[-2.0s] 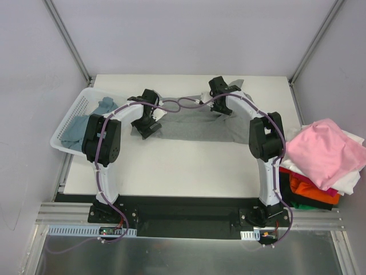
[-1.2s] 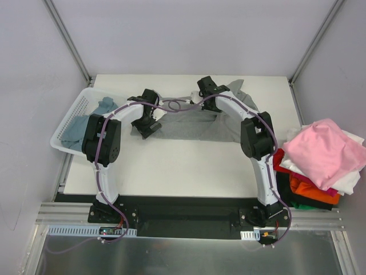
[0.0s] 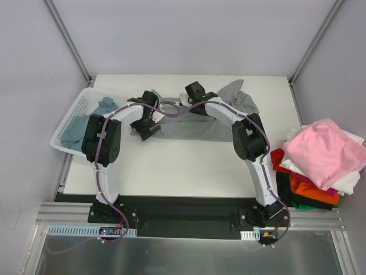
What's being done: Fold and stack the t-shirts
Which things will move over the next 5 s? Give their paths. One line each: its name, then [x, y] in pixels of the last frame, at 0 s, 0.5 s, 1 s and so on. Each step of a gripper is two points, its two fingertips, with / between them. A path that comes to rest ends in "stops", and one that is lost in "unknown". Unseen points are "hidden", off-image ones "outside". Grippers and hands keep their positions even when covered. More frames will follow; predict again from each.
grey t-shirt: [202, 117] [202, 117] [202, 117] [202, 117] [201, 116] [201, 116] [201, 117] [201, 117] [202, 118] [203, 128] [202, 135]
robot's left gripper: [134, 128]/[143, 140] [134, 127]/[143, 139] [134, 127]/[143, 140] [134, 127]/[143, 139] [134, 127]/[143, 139] [135, 128]/[144, 139] [137, 126]/[147, 138] [142, 118]/[153, 129] [144, 122]/[154, 131] [140, 131]/[151, 141] [138, 143]/[149, 153]
robot's right gripper: [211, 110]/[212, 101] [216, 108]/[219, 98] [229, 107]/[233, 97] [229, 112]/[233, 103] [228, 108]/[232, 98] [230, 111]/[234, 101] [229, 122]/[236, 110] [230, 134]/[240, 124] [230, 135]/[240, 125] [236, 151]/[247, 140] [237, 164]/[247, 151]

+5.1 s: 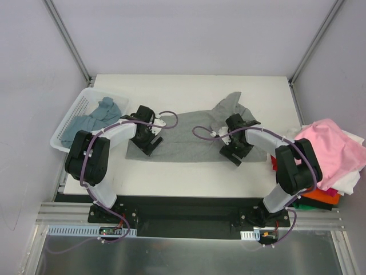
grey t-shirt: [202, 136] [202, 136] [202, 137] [204, 142] [204, 146] stops
robot's left gripper: [138, 144]/[149, 155] [138, 144]/[149, 155] [139, 144]/[150, 154] [138, 144]/[149, 155] [137, 149]/[148, 160] [136, 146]/[148, 158] [143, 118]/[158, 131] [147, 111]/[161, 124] [148, 112]/[162, 124] [147, 110]/[161, 121] [146, 109]/[160, 121]
robot's right gripper: [237, 165]/[247, 152] [237, 155]/[247, 142] [238, 153]/[248, 139] [240, 161]/[249, 146] [241, 169]/[249, 153] [240, 152]/[251, 136] [236, 118]/[252, 105] [231, 105]/[246, 96] [225, 114]/[238, 107] [224, 116]/[237, 110] [236, 110]/[249, 104]

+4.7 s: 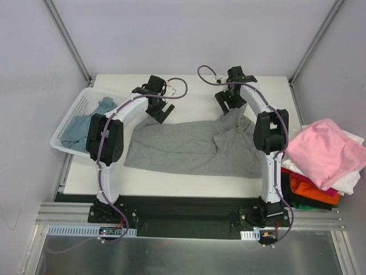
robot's left gripper: [147, 110]/[161, 121] [146, 109]/[160, 121] [146, 109]/[160, 121] [146, 110]/[160, 121] [146, 110]/[160, 121] [143, 110]/[157, 121] [142, 108]/[156, 119] [147, 111]/[160, 120] [147, 114]/[158, 120] [149, 118]/[156, 122] [152, 119]/[153, 119]
robot's right gripper: [226, 114]/[238, 108] [242, 106]/[255, 101] [240, 105]/[253, 102] [238, 106]/[250, 104] [239, 108]/[245, 107] [242, 108]/[242, 108] [241, 111]/[241, 111] [240, 112]/[240, 112] stops

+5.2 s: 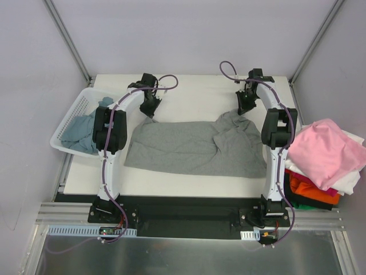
grey t-shirt: [204, 148] [201, 147] [199, 147] [199, 151] [200, 154] stops
robot's left gripper: [152, 117]/[152, 117] [149, 115]/[150, 115] [146, 117]/[146, 117] [143, 124]/[143, 124] [141, 133]/[142, 133] [141, 136]/[141, 136] [132, 135]/[146, 146] [132, 129]/[147, 140] stops
robot's right gripper: [239, 114]/[239, 114] [247, 107]/[247, 107] [250, 122]/[250, 122] [253, 135]/[253, 135] [252, 146]/[252, 146] [252, 153]/[252, 153] [252, 159]/[252, 159] [252, 161]/[252, 161] [256, 162]/[257, 161] [249, 152]/[259, 147] [242, 151]/[251, 145]

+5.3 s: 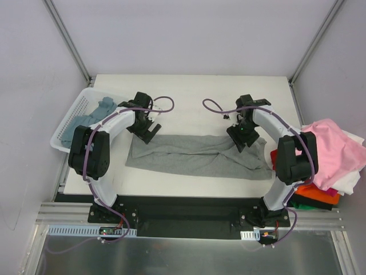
robot's right gripper: [240, 151]/[248, 146] [235, 148]/[242, 143] [236, 151]/[236, 150] [231, 161]/[231, 161] [229, 172]/[230, 171] [227, 175]/[229, 170] [239, 154]/[242, 150] [249, 144]/[253, 140] [252, 150]/[255, 147] [248, 153]/[260, 142] [244, 146]/[258, 134]

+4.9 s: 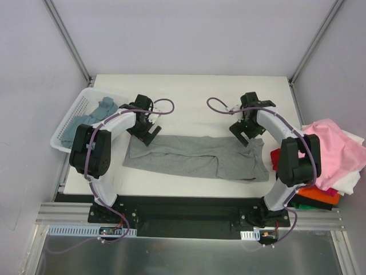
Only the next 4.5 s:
grey t-shirt: [198, 157] [198, 157] [198, 157] [199, 156] [199, 155] [198, 153] [196, 149] [194, 146] stops
robot's left gripper: [133, 134]/[148, 145] [134, 133]/[148, 144] [134, 131]/[149, 142] [134, 131]/[149, 142] [135, 138]/[150, 149] [135, 139]/[148, 151] [133, 140]/[147, 153] [131, 145]/[145, 159] [134, 144]/[145, 160] [137, 144]/[143, 162]
robot's right gripper: [245, 146]/[259, 134] [240, 158]/[253, 145] [238, 160]/[249, 147] [239, 157]/[249, 142] [240, 155]/[249, 139] [239, 152]/[248, 136] [236, 141]/[245, 125] [235, 132]/[244, 116] [234, 128]/[243, 113] [238, 126]/[246, 110]

